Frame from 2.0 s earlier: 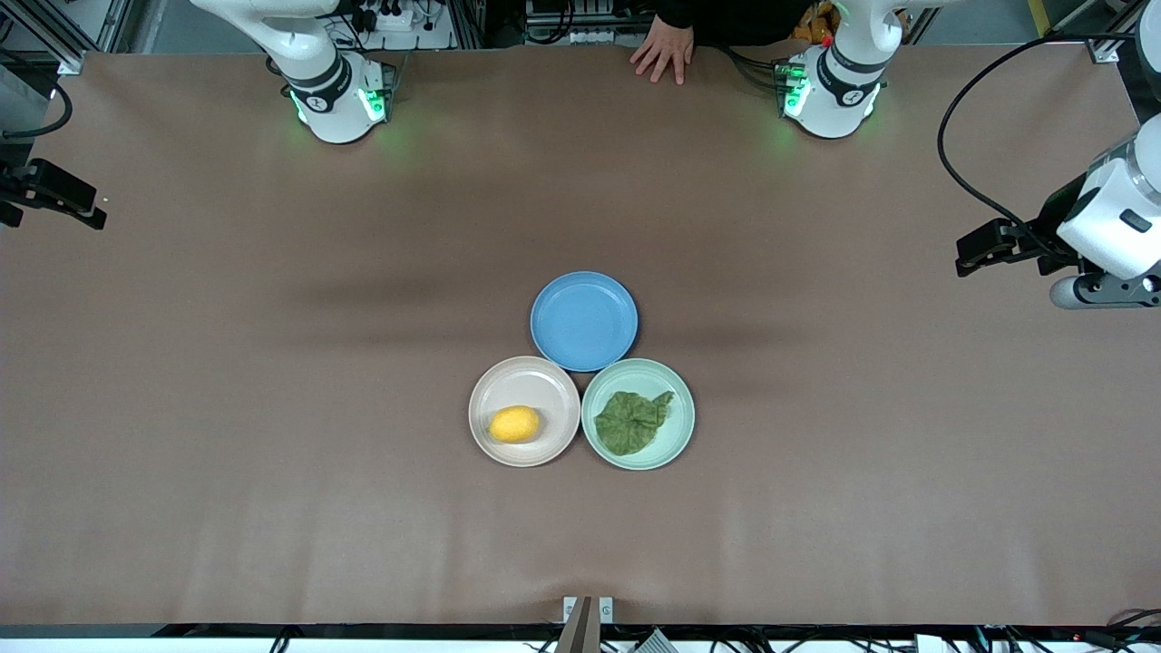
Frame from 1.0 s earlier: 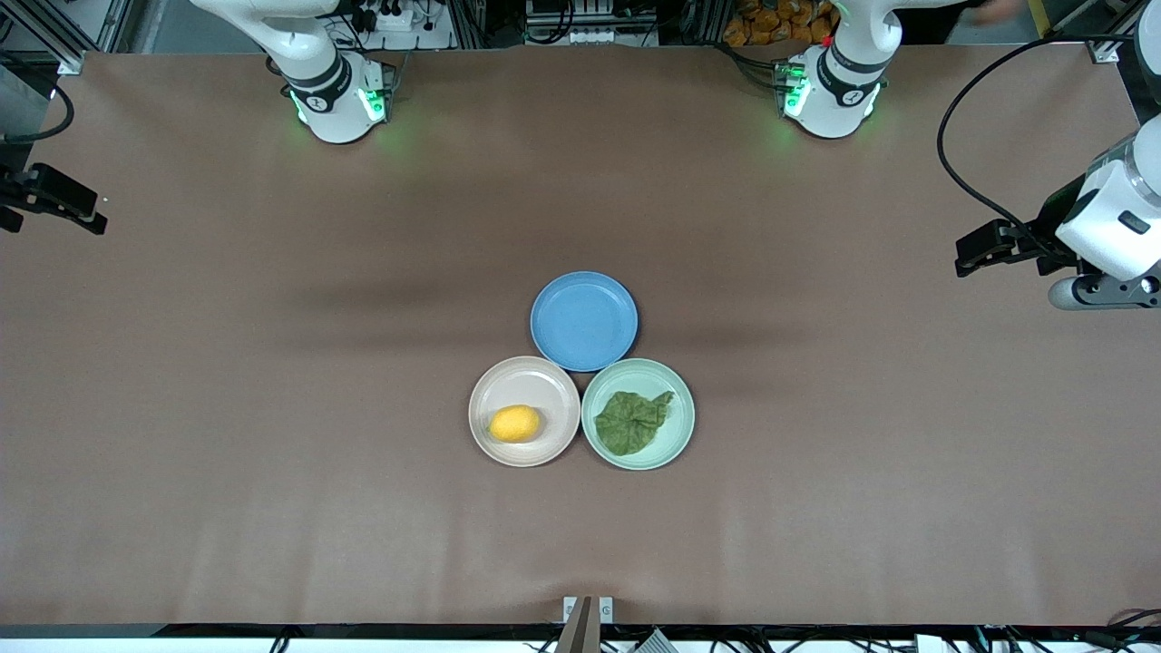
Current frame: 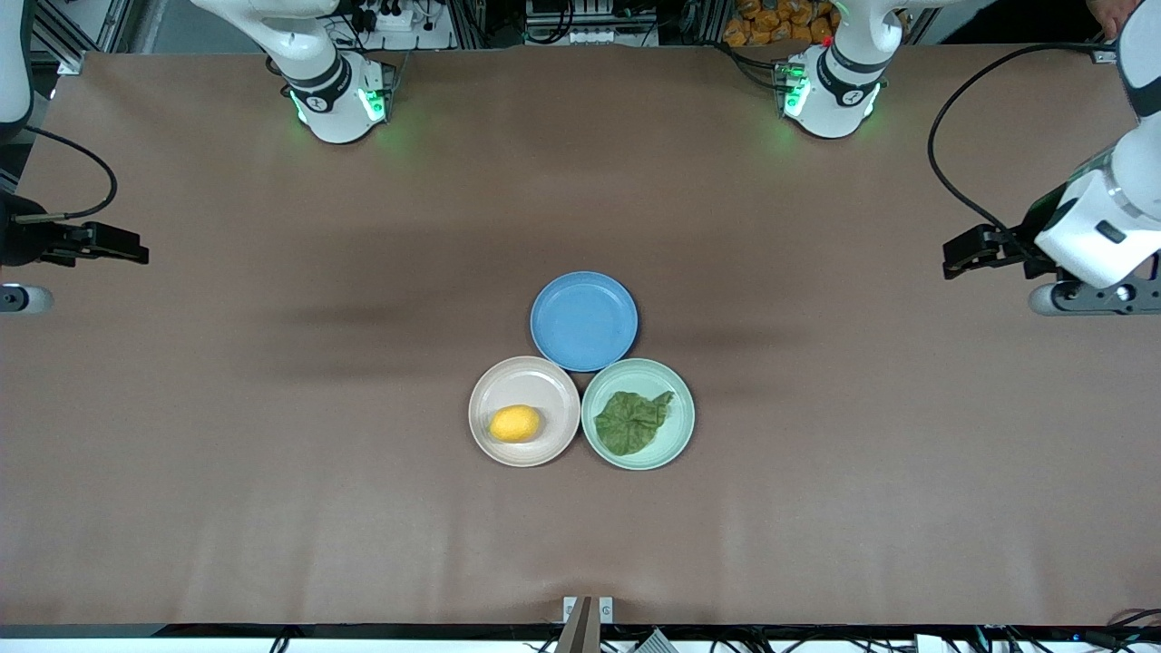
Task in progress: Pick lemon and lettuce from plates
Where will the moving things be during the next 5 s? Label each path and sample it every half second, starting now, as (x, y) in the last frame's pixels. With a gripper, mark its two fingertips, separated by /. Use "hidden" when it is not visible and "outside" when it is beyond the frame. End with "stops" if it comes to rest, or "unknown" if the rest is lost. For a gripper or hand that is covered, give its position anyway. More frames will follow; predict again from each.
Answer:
robot's left gripper: (947, 274)/(1021, 272) (889, 285)/(959, 290) (826, 307)/(891, 316) (748, 332)/(806, 346) (684, 355)/(736, 370) (644, 374)/(693, 391) (637, 382)/(684, 398) (627, 390)/(672, 405) (620, 399)/(666, 412) (627, 407)/(654, 415) (638, 412)/(640, 413)
robot's right gripper: (77, 258)/(145, 255) (160, 263)/(212, 263) (240, 297)/(294, 298) (340, 339)/(395, 338) (403, 387)/(457, 384) (435, 414)/(487, 419) (471, 428)/(518, 439) (489, 418)/(533, 433) (490, 416)/(534, 431) (496, 423)/(533, 437) (494, 424)/(530, 441)

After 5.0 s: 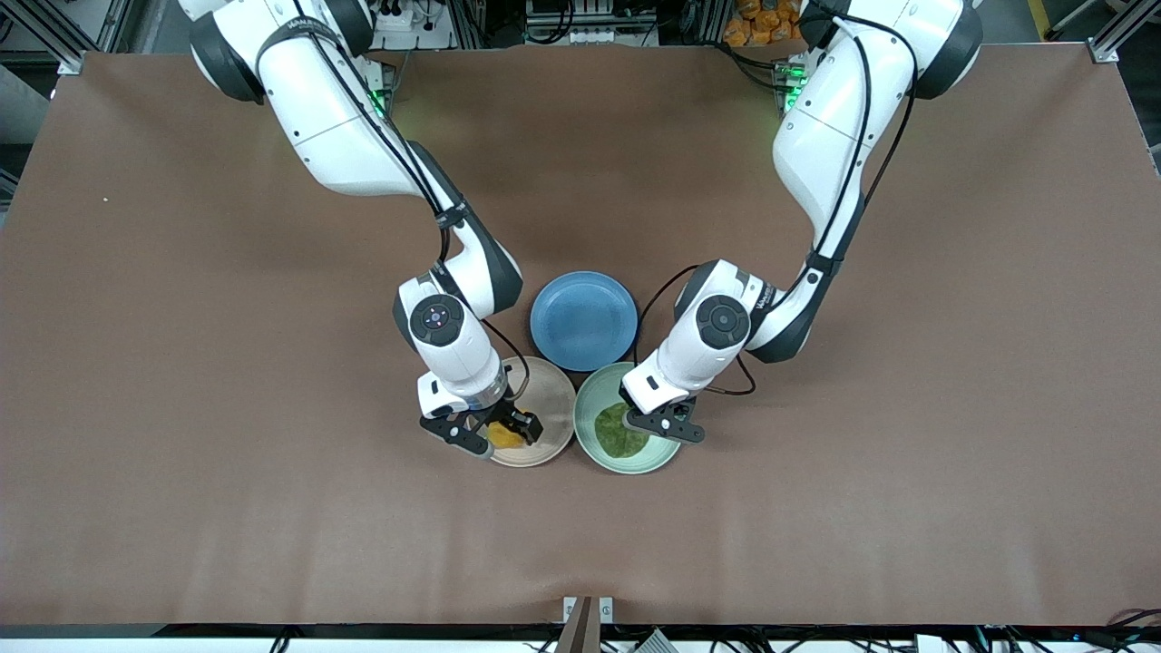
yellow lemon: (504, 432) (509, 432) (465, 434) (438, 423) (399, 411) (346, 400) (304, 394) (265, 390) (234, 385) (217, 385) (245, 386)
green lettuce leaf: (626, 428) (632, 422) (645, 415) (675, 412) (708, 408) (777, 397) (829, 383) (841, 374) (847, 370) (852, 364) (840, 360)
robot's left gripper: (637, 413)/(640, 413) (645, 403)/(647, 403) (654, 396)/(656, 397) (680, 388)/(682, 388) (713, 383)/(715, 383) (789, 379)/(792, 380) (846, 368)/(848, 368) (850, 359)/(852, 359) (856, 356)/(858, 356) (861, 357)/(876, 357) (847, 359)/(898, 361)
robot's right gripper: (494, 424)/(530, 440) (496, 424)/(530, 444) (448, 428)/(483, 452) (419, 416)/(458, 435) (379, 406)/(421, 420) (326, 397)/(368, 405) (287, 391)/(330, 395) (250, 391)/(292, 391) (216, 385)/(260, 381) (188, 388)/(235, 375) (225, 397)/(270, 379)

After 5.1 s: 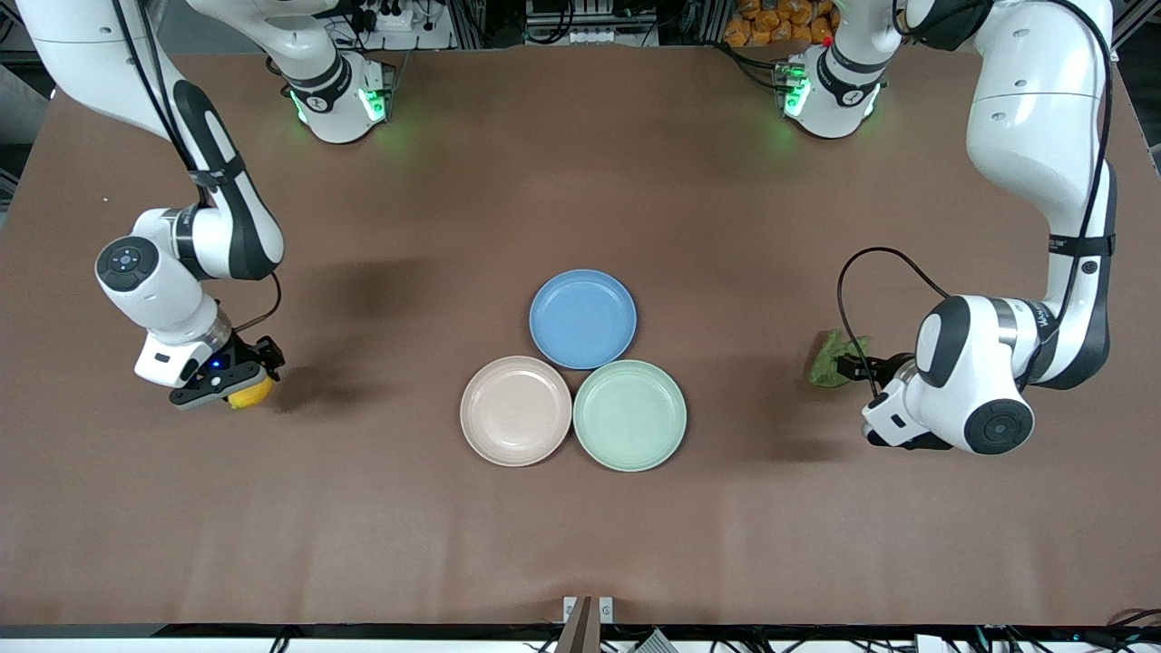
robot's left gripper: (847, 359)/(899, 362) (852, 365)/(905, 367) (856, 370)/(909, 373) (858, 383)/(912, 385) (863, 400)/(917, 402) (877, 416)/(932, 417) (870, 418)/(925, 418) (860, 417)/(913, 418) (853, 414)/(904, 415) stops
robot's right gripper: (226, 397)/(271, 379) (236, 385)/(280, 373) (238, 387)/(282, 375) (233, 384)/(281, 371) (220, 361)/(269, 350) (214, 335)/(262, 324) (199, 310)/(247, 305) (146, 296)/(198, 291) (106, 287)/(163, 289) (58, 269)/(123, 281) (40, 252)/(109, 262)

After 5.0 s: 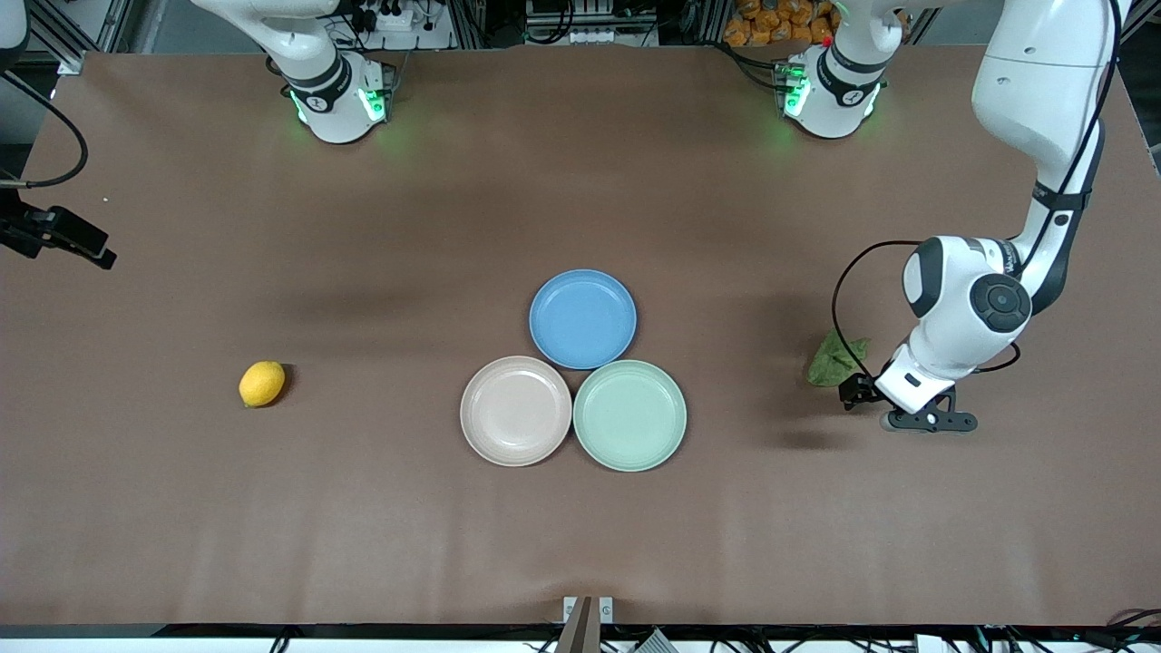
robot's left gripper: (848, 407)/(899, 409) (847, 379)/(898, 380) (845, 340)/(895, 342) (849, 322)/(901, 324) (862, 321)/(917, 324) (876, 342)/(932, 342) (908, 344)/(968, 344) (919, 335)/(981, 335) (926, 335)/(987, 335) (925, 336)/(988, 336) (912, 335)/(977, 336)
robot's right gripper: (41, 252)/(110, 263) (35, 246)/(105, 255) (26, 244)/(94, 253) (20, 241)/(90, 250) (25, 229)/(96, 238) (29, 220)/(100, 229) stops

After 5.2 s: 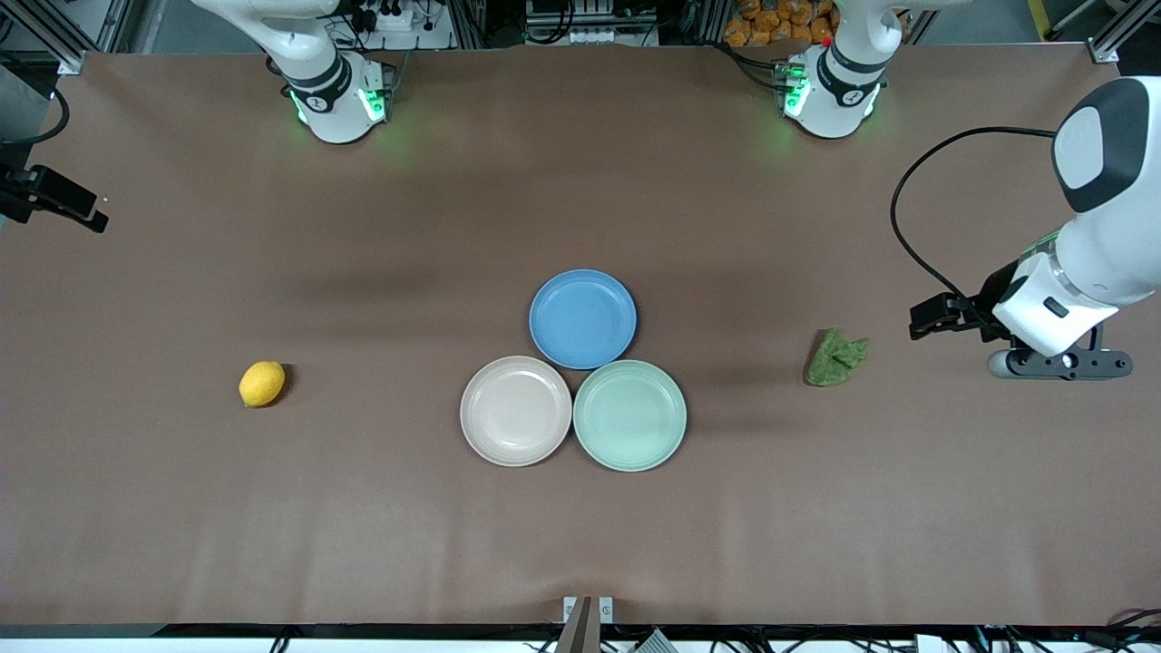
robot's left gripper: (914, 334)/(979, 336) (913, 332)/(979, 334) (933, 309)/(1004, 312) (936, 283)/(1009, 284) (946, 256)/(1020, 256) (947, 253)/(1021, 253) (952, 257)/(1023, 254) (951, 250)/(1022, 247) (955, 246)/(1027, 244) stops
robot's right gripper: (32, 217)/(102, 225) (30, 215)/(100, 224) (24, 210)/(96, 218) (30, 211)/(102, 219) (29, 212)/(101, 220) (33, 212)/(104, 220) (35, 213)/(106, 220) (41, 215)/(112, 222) stops

